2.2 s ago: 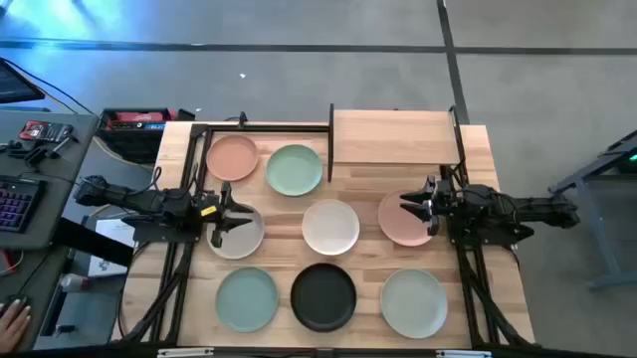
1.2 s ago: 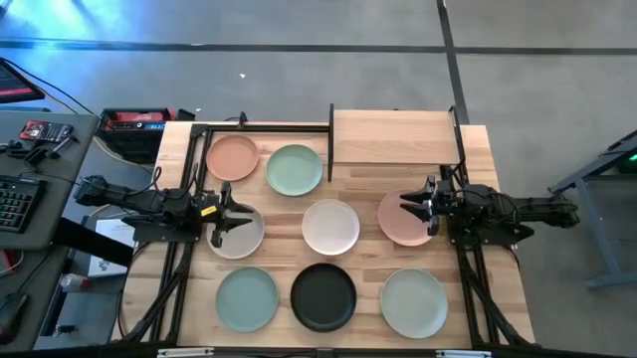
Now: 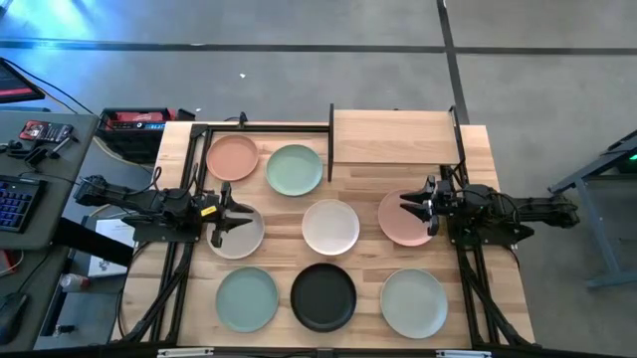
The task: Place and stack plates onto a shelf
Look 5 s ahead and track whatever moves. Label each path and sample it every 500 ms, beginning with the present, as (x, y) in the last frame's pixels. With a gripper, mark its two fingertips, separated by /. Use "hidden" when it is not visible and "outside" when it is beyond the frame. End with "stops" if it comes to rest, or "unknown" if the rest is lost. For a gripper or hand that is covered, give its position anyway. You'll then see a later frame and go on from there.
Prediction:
robot's left gripper: (253, 213)/(252, 220) (253, 213)/(252, 220) (253, 213)/(252, 219) (252, 205)/(251, 209) (250, 198)/(248, 202) (249, 193)/(248, 196) (249, 193)/(248, 196) (249, 193)/(248, 196) (249, 193)/(248, 196) (252, 199)/(252, 203) (252, 200)/(252, 203)
robot's right gripper: (400, 205)/(400, 198) (400, 205)/(400, 198) (400, 205)/(400, 198) (401, 200)/(401, 194) (403, 194)/(403, 188) (434, 176)/(431, 169) (406, 173)/(404, 166) (358, 203)/(360, 199) (338, 245)/(342, 241) (341, 270)/(346, 265) (343, 278)/(349, 272)

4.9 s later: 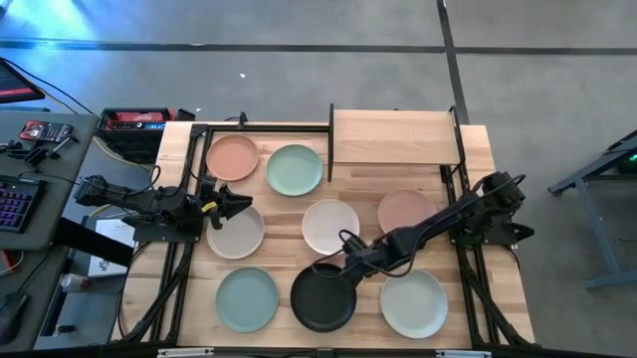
black plate: (323, 296) (323, 296) (324, 297) (325, 301) (320, 305) (314, 287) (321, 237) (339, 171) (359, 122) (368, 113) (367, 126)
robot's right gripper: (343, 277)/(348, 272) (344, 279)/(349, 274) (346, 280)/(351, 276) (350, 284)/(350, 284) (342, 285)/(342, 285) (334, 261)/(334, 261) (339, 207)/(339, 207) (356, 142)/(356, 142) (386, 99)/(386, 99) (390, 100)/(390, 100) (388, 112)/(388, 112)

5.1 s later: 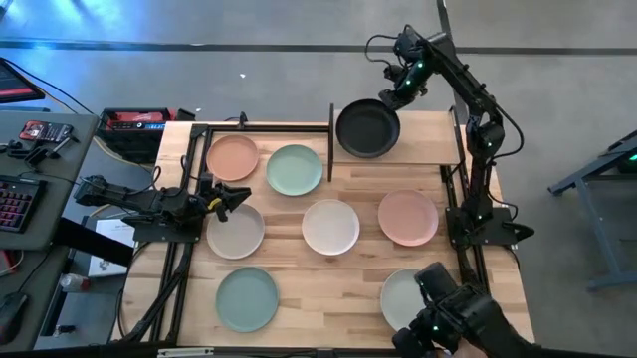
robot's left gripper: (250, 190)/(251, 193) (250, 190)/(251, 193) (250, 190)/(251, 193) (244, 180)/(245, 183) (237, 150)/(240, 157) (272, 160)/(275, 167) (288, 183)/(289, 190) (289, 192)/(289, 198) stops
robot's right gripper: (388, 113)/(388, 113) (386, 117)/(386, 117) (385, 118)/(389, 116) (383, 102)/(387, 100) (372, 98)/(374, 96) (360, 116)/(363, 113) (354, 129)/(356, 125) (353, 131)/(355, 127) (353, 131)/(355, 127) (352, 131)/(355, 127) (344, 143)/(347, 139)

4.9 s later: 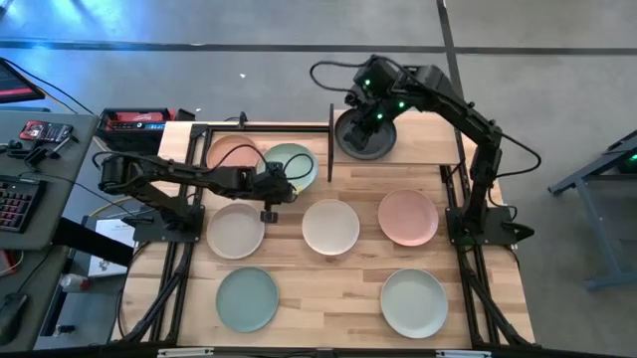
mint green plate: (288, 169) (293, 181) (299, 193) (302, 199) (305, 204) (304, 204) (307, 204) (315, 189) (325, 166) (345, 137) (365, 111)
robot's left gripper: (287, 194)/(287, 194) (279, 200)/(279, 200) (281, 220)/(281, 220) (285, 227)/(285, 227) (283, 232)/(283, 232) (284, 231)/(283, 232) (284, 228)/(281, 234) (291, 213)/(290, 222) (291, 195)/(292, 203) (290, 171)/(292, 178) (286, 155)/(289, 162)
robot's right gripper: (345, 140)/(348, 136) (341, 159)/(345, 155) (340, 164)/(346, 161) (334, 181)/(340, 178) (334, 190)/(339, 187) (334, 194)/(335, 193) (335, 193)/(335, 193) (339, 175)/(339, 175) (348, 146)/(348, 146) (366, 114)/(366, 114) (386, 98)/(386, 98)

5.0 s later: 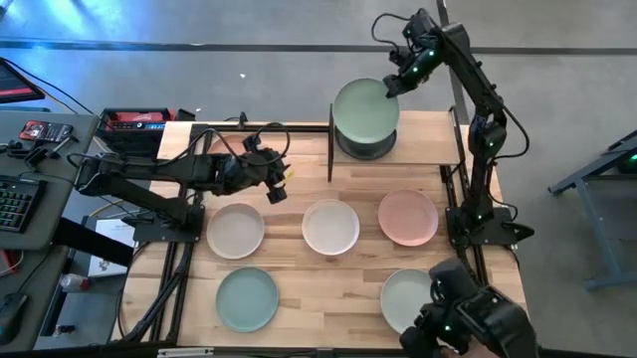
mint green plate: (365, 111) (367, 126) (365, 130) stops
robot's left gripper: (286, 155)/(289, 162) (284, 151)/(288, 158) (285, 152)/(289, 159) (285, 152)/(289, 159) (285, 152)/(289, 159) (285, 152)/(289, 159) (280, 165)/(283, 172) (271, 176)/(273, 182) (270, 179)/(272, 185) stops
robot's right gripper: (386, 98)/(386, 98) (387, 113)/(387, 113) (384, 116)/(384, 116) (384, 116)/(384, 116) (384, 116)/(388, 115) (383, 105)/(388, 104) (370, 119)/(375, 117) (353, 171)/(358, 166) (353, 232)/(360, 228) (356, 277)/(364, 275) (364, 306)/(373, 304)

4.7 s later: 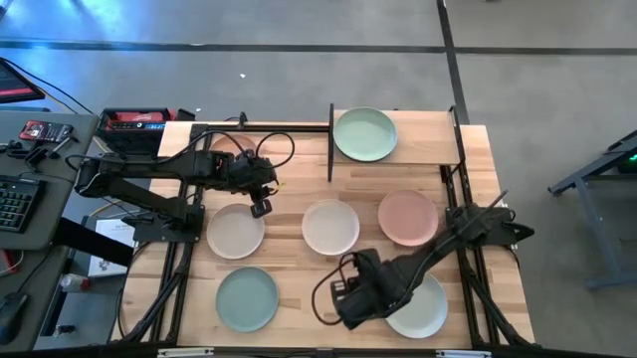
pale blue-grey plate: (414, 303) (414, 303) (414, 303) (414, 303) (416, 307) (404, 301) (387, 267) (385, 207) (389, 139) (382, 95) (369, 114)
robot's left gripper: (271, 182)/(273, 188) (271, 182)/(273, 188) (271, 182)/(273, 188) (271, 182)/(273, 188) (271, 181)/(273, 188) (271, 181)/(273, 188) (271, 181)/(273, 188) (272, 181)/(274, 187) (270, 173)/(273, 180) (266, 164)/(270, 170) (263, 159)/(268, 164)
robot's right gripper: (357, 288)/(366, 287) (367, 311)/(376, 309) (374, 319)/(383, 318) (384, 318)/(392, 317) (388, 320)/(389, 320) (377, 311)/(377, 311) (361, 277)/(361, 277) (360, 221)/(360, 221) (373, 156)/(373, 156) (373, 123)/(373, 123) (370, 142)/(370, 142)

